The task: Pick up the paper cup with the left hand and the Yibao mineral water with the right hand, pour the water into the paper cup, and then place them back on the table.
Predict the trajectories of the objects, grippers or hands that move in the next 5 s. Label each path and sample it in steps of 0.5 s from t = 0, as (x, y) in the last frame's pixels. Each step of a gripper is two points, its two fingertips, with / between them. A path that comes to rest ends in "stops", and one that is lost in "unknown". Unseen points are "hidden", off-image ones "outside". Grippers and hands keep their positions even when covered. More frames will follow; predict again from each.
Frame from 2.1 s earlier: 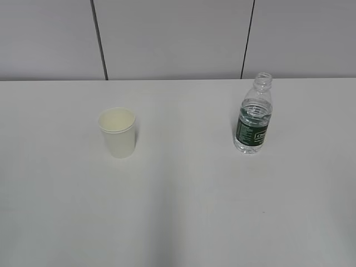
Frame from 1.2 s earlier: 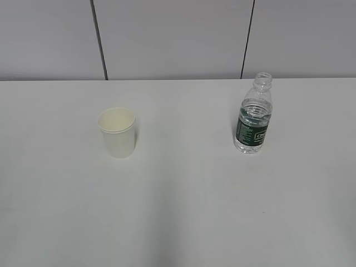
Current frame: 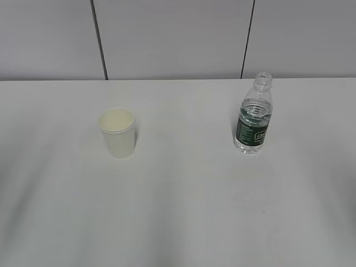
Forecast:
robot's left gripper: outside outside outside/(6, 106) (16, 107)/(42, 111) (39, 116)/(64, 123) (68, 158)/(88, 166) (75, 161)/(94, 170) (90, 149)/(115, 160) (101, 137)/(125, 146) (107, 132)/(130, 140) (108, 130)/(129, 136)
robot's right gripper: outside outside outside (331, 123)/outside (311, 150)/(341, 147) (308, 158)/(338, 154) (305, 159)/(334, 155) (299, 161)/(327, 155) stops

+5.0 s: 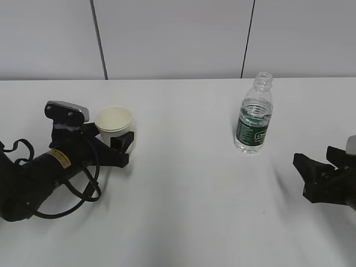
white paper cup: (116, 131) (115, 130) (115, 130) (115, 130) (115, 130) (117, 131) (124, 136) (138, 144) (148, 148) (169, 144) (189, 135)
clear water bottle with green label: (254, 116) (254, 116) (254, 116) (254, 116) (254, 116) (255, 116) (255, 116) (253, 116) (252, 115) (249, 109) (245, 107)
robot's left gripper: (108, 130)/(129, 136) (110, 130)/(127, 136) (110, 130)/(128, 136) (110, 130)/(128, 136) (111, 130)/(129, 136) (113, 131)/(130, 137) (119, 133)/(136, 141) (136, 143)/(150, 152) (146, 147)/(159, 158) (166, 141)/(179, 153) (191, 132)/(203, 145)
robot's right gripper: (299, 160)/(327, 154) (291, 145)/(319, 139) (269, 140)/(299, 133) (255, 132)/(282, 124) (244, 127)/(269, 120) (240, 124)/(264, 118) (243, 124)/(261, 118) (242, 125)/(260, 117) (240, 125)/(258, 116) (239, 117)/(257, 105) (235, 116)/(251, 101)

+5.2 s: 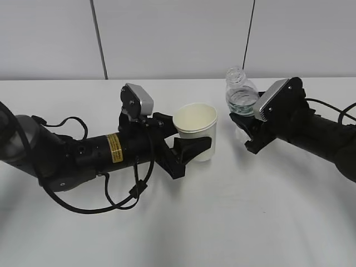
white paper cup: (196, 132) (198, 132) (202, 135) (205, 138) (204, 139) (204, 139) (204, 139) (204, 139) (204, 140) stops
clear water bottle with green label: (244, 107) (242, 103) (242, 101) (243, 98) (244, 97) (245, 95) (245, 95) stops
robot's left gripper: (194, 128)/(206, 141) (194, 130)/(207, 143) (202, 135)/(214, 148) (201, 134)/(214, 148) (200, 135)/(213, 149) (200, 135)/(213, 149) (200, 135)/(213, 149) (200, 135)/(213, 149) (200, 136)/(213, 149) (201, 137)/(213, 151) (201, 139)/(213, 153)
robot's right gripper: (235, 115)/(250, 98) (232, 112)/(245, 93) (233, 109)/(245, 88) (235, 107)/(245, 85) (238, 106)/(246, 83) (240, 105)/(247, 82) (243, 104)/(248, 81) (243, 102)/(248, 79) (244, 101)/(247, 78) (246, 100)/(248, 77) (247, 99)/(248, 77)

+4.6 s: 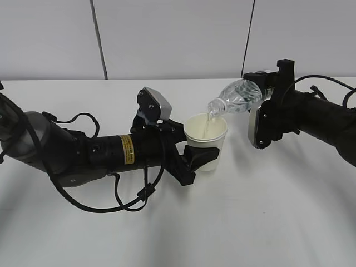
white paper cup: (205, 142) (205, 143) (205, 143) (205, 144) (205, 144) (205, 144) (205, 144) (204, 143) (203, 141) (202, 139) (197, 135)
clear water bottle with green label: (246, 93) (246, 92) (245, 90) (245, 89) (245, 89) (245, 88) (245, 88) (246, 90) (250, 87) (254, 84) (257, 86)
robot's left gripper: (201, 138)/(213, 152) (201, 139)/(213, 153) (201, 139)/(213, 153) (201, 139)/(213, 153) (201, 139)/(213, 153) (201, 139)/(213, 154) (201, 139)/(213, 153) (200, 138)/(213, 152) (199, 136)/(212, 149) (198, 135)/(211, 148) (196, 132)/(209, 144)
robot's right gripper: (246, 100)/(248, 77) (247, 99)/(248, 77) (246, 96)/(248, 74) (246, 95)/(248, 73) (246, 94)/(248, 72) (246, 93)/(248, 71) (246, 93)/(248, 71) (245, 96)/(249, 74) (248, 92)/(260, 70) (247, 94)/(264, 76) (245, 99)/(264, 88)

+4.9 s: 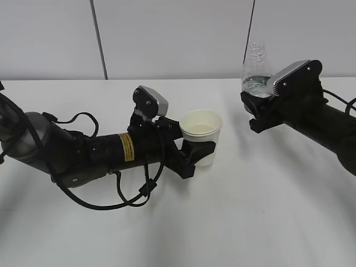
white paper cup: (201, 137) (185, 128) (158, 121) (129, 116) (126, 116) stops
clear water bottle with green label: (258, 82) (255, 99) (251, 101) (250, 103) (251, 106) (251, 109) (251, 112) (250, 112) stops
robot's left gripper: (197, 133)/(210, 145) (182, 126)/(196, 136) (154, 117)/(168, 125) (127, 113)/(141, 119) (121, 116)/(135, 121) (121, 116)/(135, 122) (121, 116)/(135, 121) (119, 116)/(136, 123) (119, 115)/(137, 123) (119, 112)/(137, 120) (119, 112)/(137, 120)
robot's right gripper: (246, 95)/(265, 83) (242, 109)/(260, 103) (238, 110)/(255, 104) (237, 111)/(255, 105) (237, 114)/(255, 108) (237, 114)/(255, 108) (239, 119)/(256, 115) (238, 120)/(258, 114) (237, 122)/(260, 115) (237, 122)/(259, 115) (233, 124)/(257, 116)

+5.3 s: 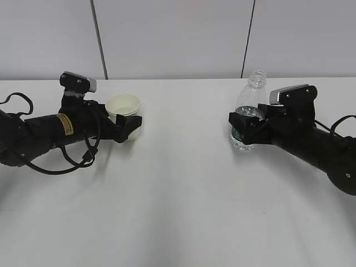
robot's left gripper: (119, 112)/(137, 120) (118, 106)/(137, 114) (117, 97)/(136, 105) (114, 83)/(134, 91) (95, 66)/(118, 73) (43, 53)/(70, 56) (8, 57)/(36, 57) (1, 74)/(25, 71) outside/(17, 101) outside/(8, 113) outside/(7, 109)
robot's right gripper: (233, 118)/(258, 111) (236, 104)/(261, 96) (238, 93)/(264, 85) (246, 71)/(274, 63) (259, 46)/(287, 41) (272, 32)/(301, 28) (292, 34)/(324, 31) (320, 35)/(355, 32) (329, 59)/outside (311, 67)/(346, 67) (331, 63)/outside

